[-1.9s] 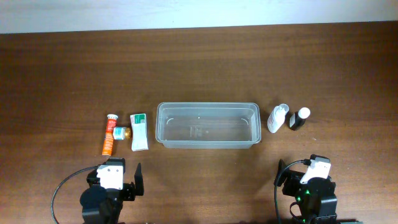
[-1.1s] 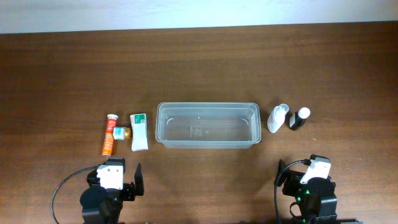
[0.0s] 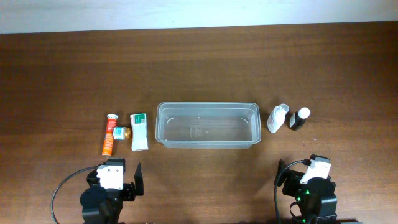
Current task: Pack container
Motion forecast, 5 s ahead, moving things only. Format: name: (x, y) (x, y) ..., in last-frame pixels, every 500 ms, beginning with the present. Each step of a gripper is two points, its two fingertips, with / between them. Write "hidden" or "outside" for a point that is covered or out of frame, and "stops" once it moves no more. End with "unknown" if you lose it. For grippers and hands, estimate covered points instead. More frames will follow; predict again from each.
white spray bottle: (277, 118) (277, 118) (277, 118) (277, 118) (277, 118) (277, 118) (279, 116) (282, 108) (263, 118) (244, 128) (247, 126)
robot's left gripper: (108, 165)/(139, 166) (108, 164)/(140, 165) (119, 150)/(150, 158) (113, 143)/(144, 146) (111, 123)/(142, 125) (103, 128)/(135, 129) stops
robot's right gripper: (281, 162)/(310, 168) (281, 160)/(310, 167) (266, 154)/(291, 154) (277, 141)/(308, 143) (274, 108)/(307, 113) (270, 111)/(291, 115) (278, 113)/(283, 114) (288, 95)/(293, 96) (255, 115)/(260, 116) (244, 122)/(248, 123) (247, 121)/(251, 122)

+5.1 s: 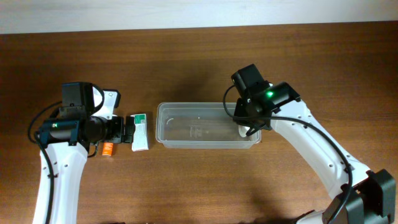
dark bottle with white cap: hidden hidden hidden hidden (299, 119) (299, 119) (299, 119) (298, 110) (297, 100) (281, 101) (243, 119)
robot's right gripper: (247, 118)/(251, 119) (248, 118)/(253, 119) (251, 124)/(255, 125) (245, 121)/(259, 125) (260, 95)/(282, 100) (303, 103)/(323, 111) (294, 113)/(310, 117) (301, 113)/(308, 116) (302, 115)/(305, 116) (285, 96)/(288, 97) (234, 115)/(237, 115)

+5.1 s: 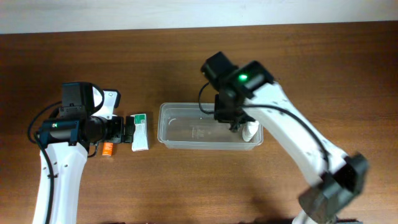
dark bottle with white cap: (235, 123) (239, 130) (234, 133) stops
orange tablet tube: (109, 135) (109, 135) (109, 135) (109, 135) (109, 135) (109, 135) (109, 135) (109, 135) (105, 136) (105, 137) (113, 116)
robot's left gripper: (102, 128)/(134, 129) (102, 128)/(134, 129) (102, 128)/(134, 129) (102, 128)/(134, 129) (101, 126)/(133, 127) (109, 125)/(140, 125) (83, 124)/(113, 118) (93, 126)/(115, 124) (98, 132)/(115, 132) (103, 142)/(112, 142) (99, 126)/(106, 126)
robot's right gripper: (232, 117)/(235, 118) (235, 123)/(238, 123) (230, 126)/(237, 127) (232, 123)/(243, 124) (305, 90)/(344, 104) (353, 113)/(394, 133) stops

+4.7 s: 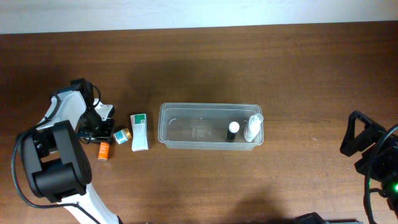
orange tablet tube: (106, 139) (118, 100) (187, 106) (198, 113) (197, 121) (198, 125) (199, 128) (200, 135) (200, 141) stops
small jar with gold lid: (122, 136) (122, 136) (122, 136) hidden hidden hidden (122, 136) (122, 136) (122, 136) (121, 129) (120, 121)
robot's left gripper: (105, 145)/(111, 145) (107, 106)/(114, 106) (201, 102)/(204, 109) (198, 112)/(200, 118) (195, 118)/(196, 127) (194, 115)/(198, 127) (125, 82)/(146, 95) (106, 128)/(124, 125) (111, 137)/(128, 131) (116, 139)/(132, 134) (115, 138)/(129, 134)

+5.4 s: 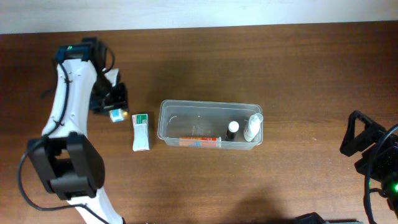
small jar with gold lid: (119, 114) (179, 109) (209, 122) (215, 128) stops
white and green box: (141, 132) (141, 132) (141, 132) (141, 132) (141, 132) (141, 132) (141, 132) (141, 132) (143, 131) (167, 119) (187, 112)
robot's left gripper: (115, 114)/(130, 111) (189, 105)/(205, 108) (202, 118)/(216, 120) (210, 125)/(226, 128) (198, 122)/(227, 127) (124, 102)/(159, 99) (121, 135)/(150, 132) (130, 139)/(152, 138) (133, 139)/(142, 139) (135, 83)/(145, 87) (186, 106)/(188, 115)

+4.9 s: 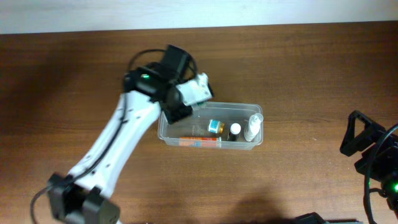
white and green box: (187, 109) (189, 123) (187, 126) stops
robot's left gripper: (179, 103)/(183, 112) (184, 108)/(188, 130) (175, 95)/(186, 122) (80, 73)/(123, 81) (59, 95)/(104, 93) stops
robot's right gripper: (354, 114)/(395, 134) (354, 114)/(395, 134) (354, 114)/(395, 134) (354, 114)/(395, 134) (354, 114)/(395, 134) (355, 131)/(394, 151) (338, 158)/(366, 181) (308, 161)/(334, 179) (301, 160)/(326, 177) (301, 160)/(326, 177) (305, 146)/(329, 162)

